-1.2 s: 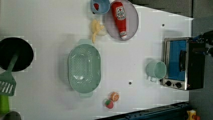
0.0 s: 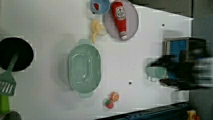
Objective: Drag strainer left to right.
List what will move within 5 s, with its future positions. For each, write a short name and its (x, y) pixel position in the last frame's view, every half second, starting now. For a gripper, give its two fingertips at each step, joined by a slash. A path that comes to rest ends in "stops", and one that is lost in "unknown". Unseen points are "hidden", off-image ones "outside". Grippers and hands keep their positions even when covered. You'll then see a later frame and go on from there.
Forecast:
green oval strainer: (84, 68) (84, 68) (84, 68) (87, 68) (93, 69) (91, 67) (96, 66) (107, 64) (117, 63) (128, 62) (136, 63)
black two-finger gripper: (148, 65)/(160, 81) (115, 64)/(123, 82) (89, 63)/(94, 81) (88, 61)/(90, 77) (91, 62)/(93, 77) (92, 59)/(93, 74) (99, 59)/(100, 74) (110, 58)/(111, 73) (121, 57)/(122, 72) (132, 56)/(133, 70) (137, 57)/(138, 70)

